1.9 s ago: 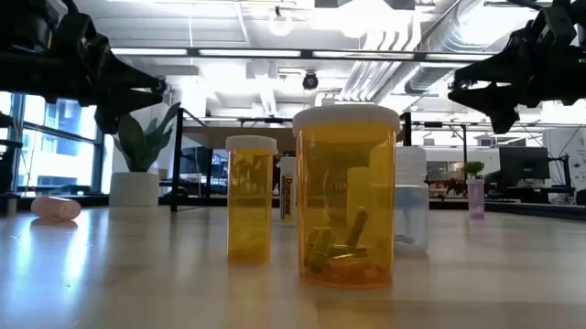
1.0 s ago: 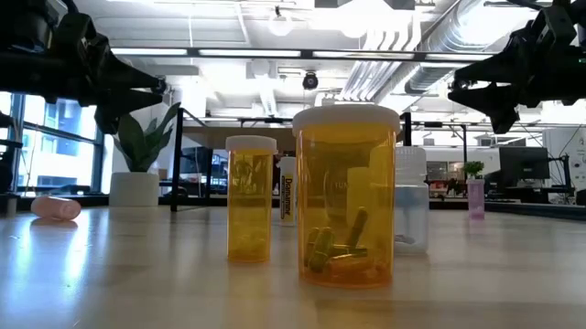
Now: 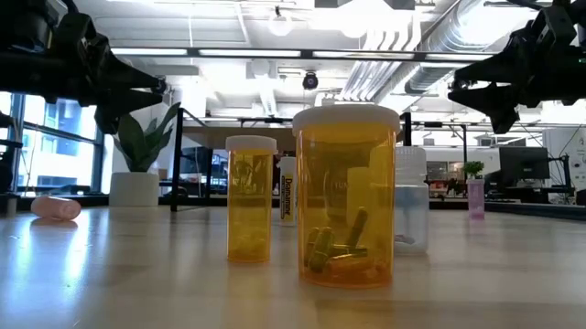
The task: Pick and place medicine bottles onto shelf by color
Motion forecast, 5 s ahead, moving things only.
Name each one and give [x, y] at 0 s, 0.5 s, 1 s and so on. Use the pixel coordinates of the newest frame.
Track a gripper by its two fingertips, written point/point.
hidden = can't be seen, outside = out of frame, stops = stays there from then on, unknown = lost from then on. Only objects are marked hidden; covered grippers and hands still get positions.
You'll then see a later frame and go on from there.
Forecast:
robot's left gripper: [162, 99]/[160, 85] [163, 99]/[160, 86] [162, 101]/[161, 85] [162, 105]/[161, 81] [162, 75]/[154, 45] [177, 34]/[168, 6] [225, 40]/[219, 19] [261, 75]/[253, 57] [285, 115]/[277, 102] [293, 147]/[287, 138] [296, 170]/[290, 165]

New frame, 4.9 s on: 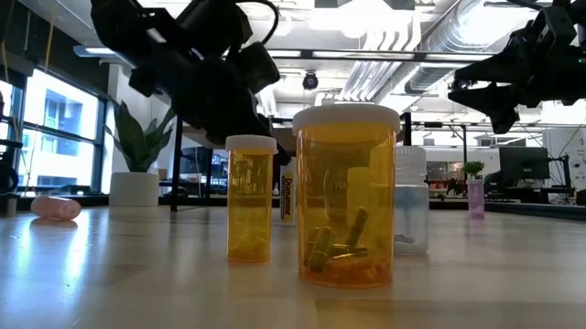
white Dramamine tube: [288, 191] [288, 191] [288, 191] [288, 191] [290, 191] [303, 151] [320, 97] [306, 88] [277, 109] [271, 116] [271, 117]
robot's left gripper: [295, 169]/[288, 163] [299, 167]/[293, 161] [300, 165]/[295, 163] [299, 165]/[296, 163] [299, 165]/[298, 164] [320, 130]/[321, 126] [325, 75]/[328, 70] [307, 71]/[310, 69] [276, 99]/[278, 98] [273, 106]/[276, 105] [273, 109]/[276, 108]

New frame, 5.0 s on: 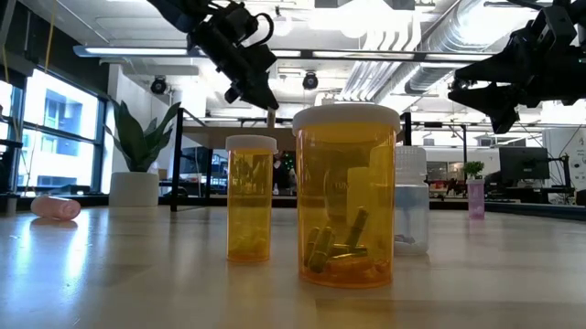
robot's left gripper: [273, 109]/[276, 108] [271, 111]/[274, 109] [268, 112]/[274, 109] [268, 113]/[275, 109] [270, 103]/[278, 98] [263, 64]/[270, 54] [259, 14]/outside [252, 37]/[261, 16] [241, 41]/[251, 17] [216, 15]/outside [192, 8]/outside
robot's right gripper: [455, 77]/[448, 97] [455, 78]/[448, 97] [455, 77]/[448, 97] [455, 77]/[448, 97] [455, 78]/[448, 97] [455, 77]/[448, 97] [455, 63]/[448, 85] [461, 20]/[452, 46] outside/[437, 24] outside/[394, 3] [356, 3]/[358, 22]

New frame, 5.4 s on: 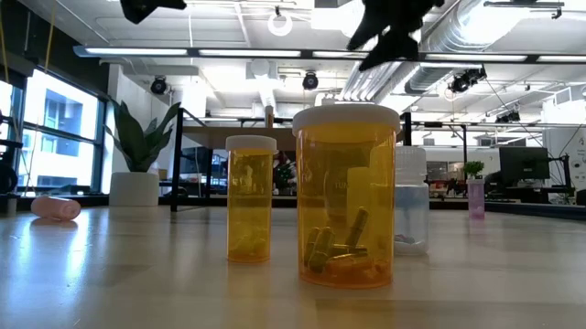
blue-capped Tums bottle: [343, 188] [343, 188] [344, 188] [345, 188] [336, 153] [323, 107] [340, 99] [355, 96] [358, 105] hidden hidden
robot's left gripper: [185, 7]/outside [181, 8]/outside [182, 8]/outside [182, 9]/outside [182, 9]/outside [182, 9]/outside [182, 9]/outside [183, 13]/outside [186, 20]/[190, 4] stops
robot's right gripper: [349, 55]/[359, 74] [342, 116]/[359, 134] [340, 146]/[357, 158] [343, 167]/[357, 173] [341, 147]/[351, 154] [322, 91]/[329, 99] [327, 66]/[330, 72] [357, 84]/[358, 88] [359, 104]/[361, 109] stops

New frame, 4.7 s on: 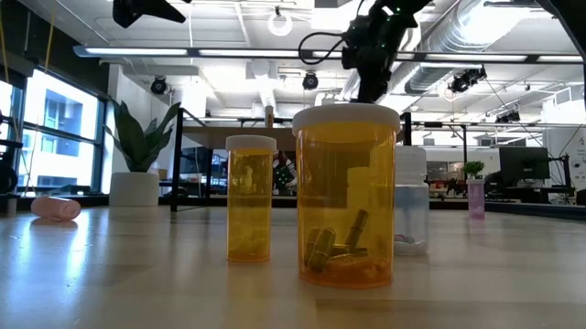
robot's left gripper: [185, 21]/[191, 3] [184, 23]/[192, 1] [175, 31]/[184, 8] [169, 38]/[179, 16] [151, 35]/[159, 10] [131, 19]/outside [39, 10]/outside outside outside outside outside
robot's right gripper: [358, 107]/[360, 113] [357, 106]/[359, 113] [360, 110]/[363, 114] [356, 101]/[359, 106] [352, 94]/[357, 97] [347, 65]/[353, 71] [340, 51]/[346, 59] [334, 43]/[341, 53] [331, 39]/[338, 50] stops

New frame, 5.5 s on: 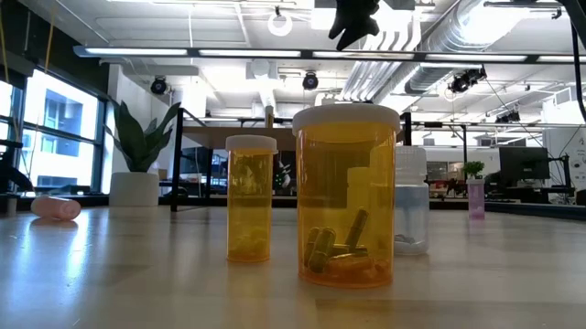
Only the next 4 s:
clear pale yellow bottle: hidden hidden hidden [114, 53] [197, 66] [209, 63] [216, 68] [225, 95] [221, 112]
robot's left gripper: outside outside outside [127, 46]/[120, 32] [201, 61]/[202, 56] [209, 59]/[213, 56] [213, 61]/[218, 60] [227, 94]/[232, 91] [221, 113]/[226, 112]
robot's right gripper: [330, 39]/[337, 50] [330, 39]/[337, 50] [330, 39]/[337, 50] [329, 32]/[333, 45] [330, 35]/[334, 47] [335, 48]/[339, 55] [344, 58]/[349, 63] stops

